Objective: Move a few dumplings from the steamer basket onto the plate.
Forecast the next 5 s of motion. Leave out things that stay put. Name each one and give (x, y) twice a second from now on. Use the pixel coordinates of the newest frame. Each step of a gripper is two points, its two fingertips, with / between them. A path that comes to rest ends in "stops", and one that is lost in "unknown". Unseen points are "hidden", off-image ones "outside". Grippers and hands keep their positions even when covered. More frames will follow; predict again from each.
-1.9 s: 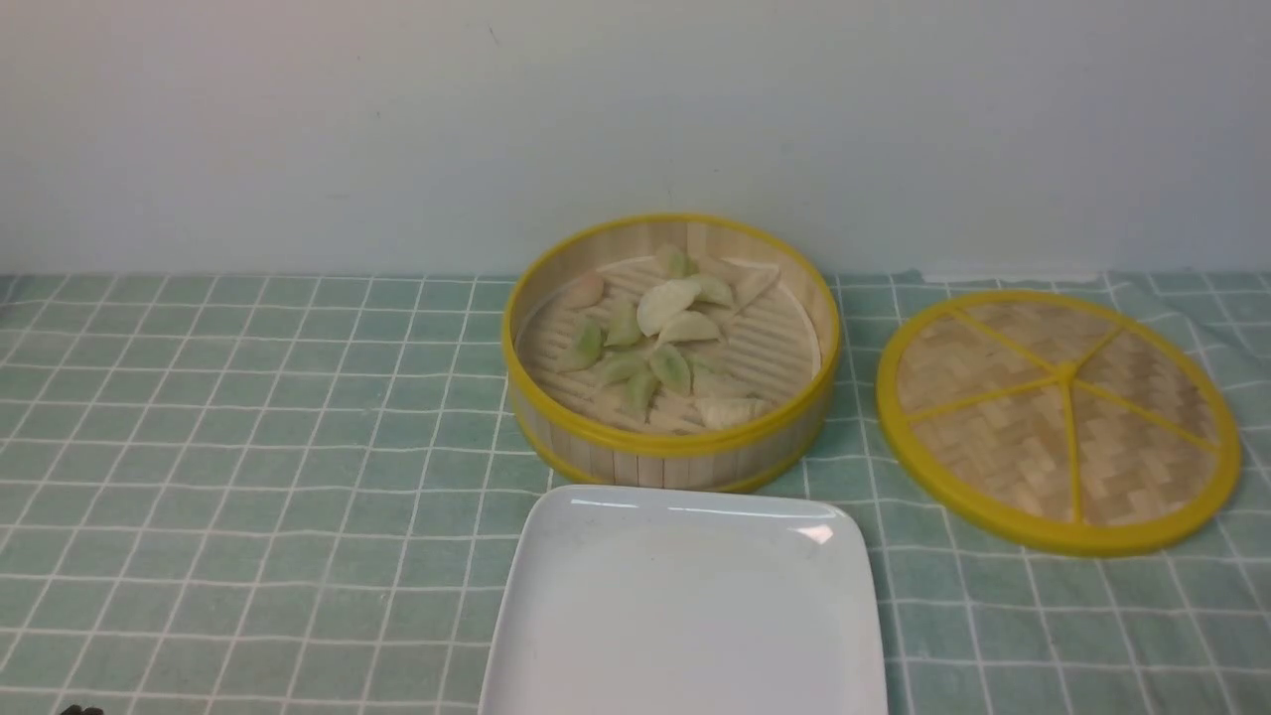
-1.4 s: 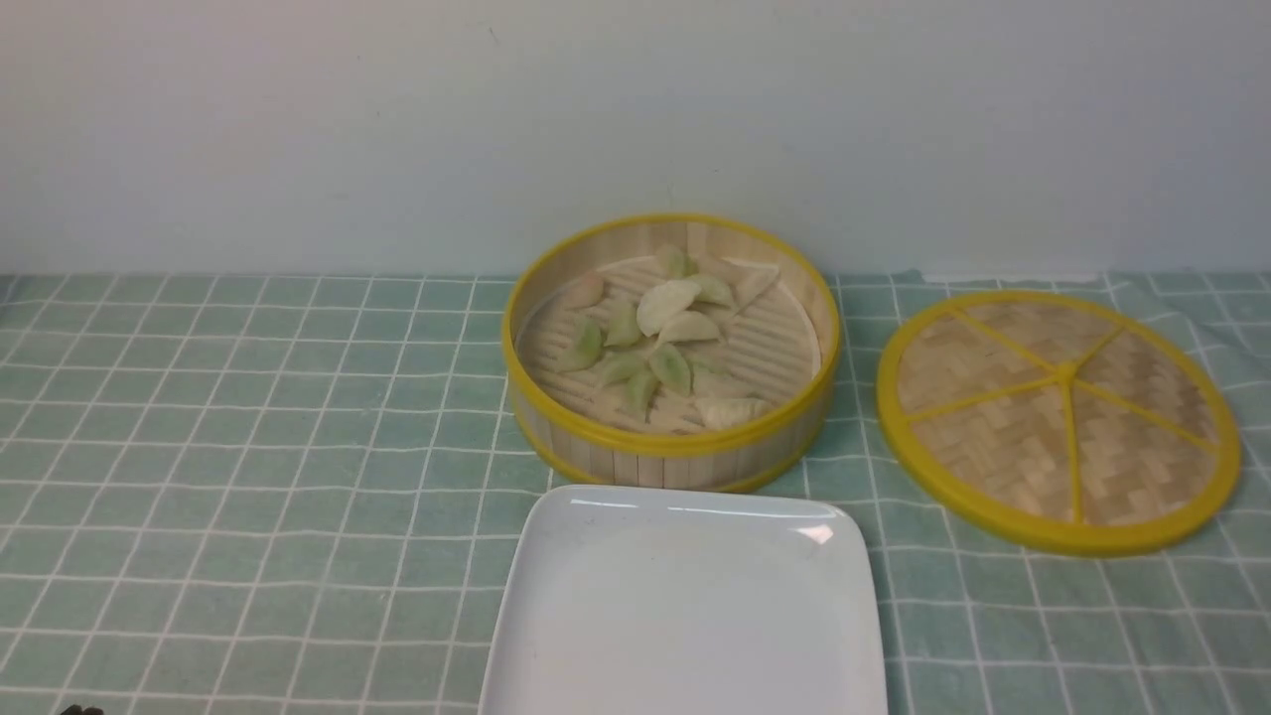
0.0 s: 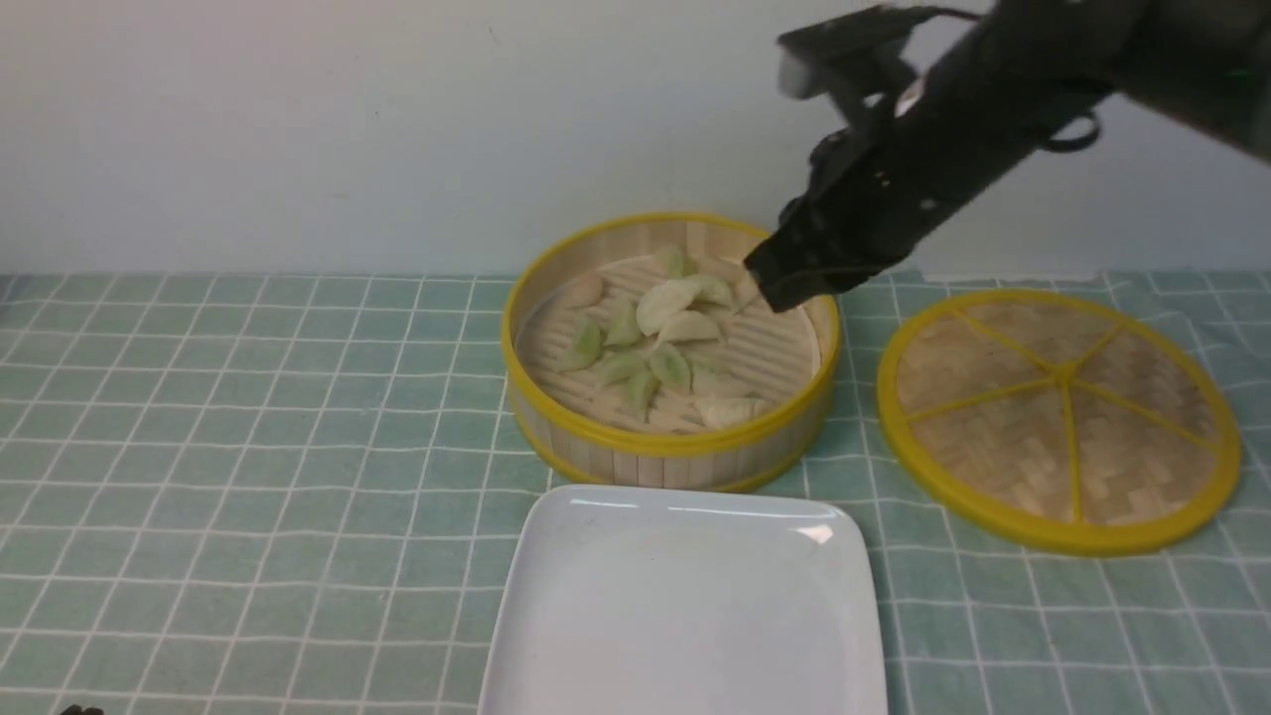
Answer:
white pleated dumpling: (729, 411) (729, 411) (734, 402) (735, 437) (722, 563) (719, 606) stops
pale pink dumpling: (673, 415) (673, 415) (673, 415) hidden hidden hidden (703, 360) stops
robot's right gripper: (772, 300)/(774, 299) (708, 399)/(731, 382) (709, 421)/(750, 391) (691, 301)/(708, 292) (680, 555)/(697, 543) (643, 525)/(707, 476) (692, 339)/(760, 307) (707, 336)/(769, 311) (737, 351)/(744, 349) (704, 326)/(716, 322) (679, 371)/(726, 357)

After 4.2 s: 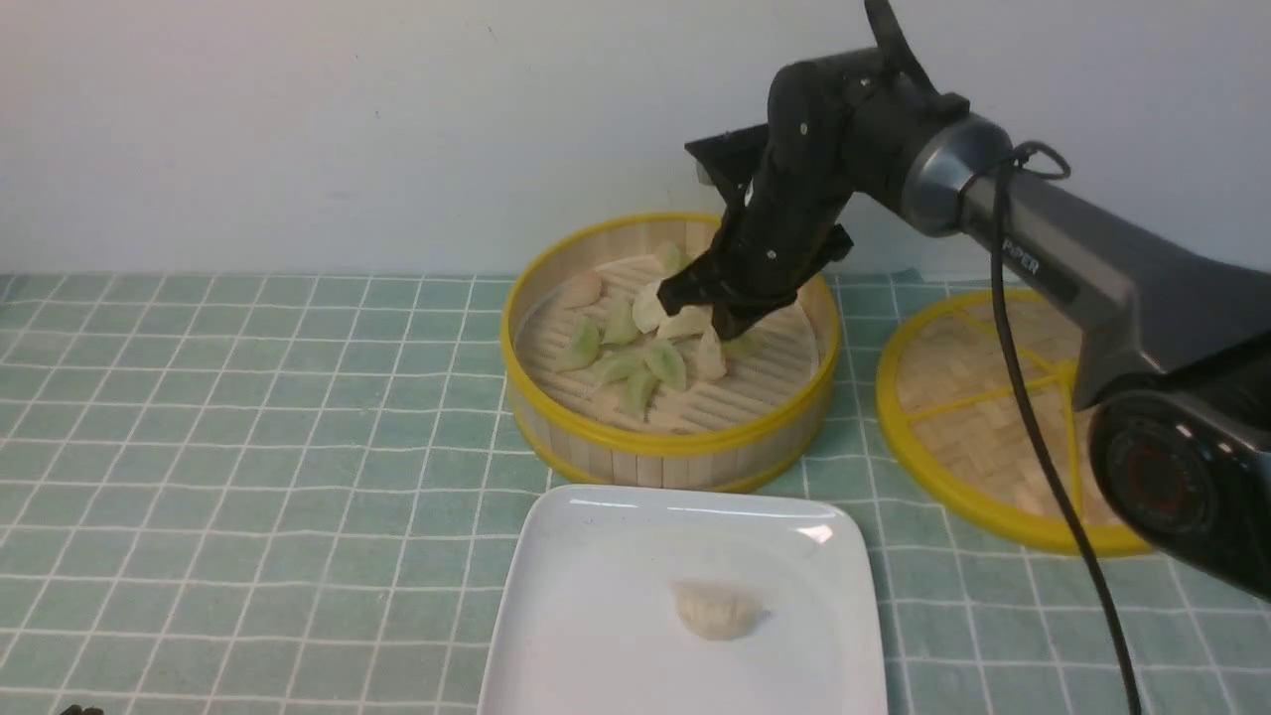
pale pink dumpling: (709, 355) (709, 360) hidden hidden hidden hidden (767, 665) stops
robot's right gripper: (721, 333)/(721, 333) (685, 340)/(723, 330) (691, 372)/(717, 365) (692, 298)/(714, 293) (701, 594)/(725, 577) (672, 672)/(720, 635) (754, 382)/(775, 370) (986, 329)/(986, 329) outside outside outside

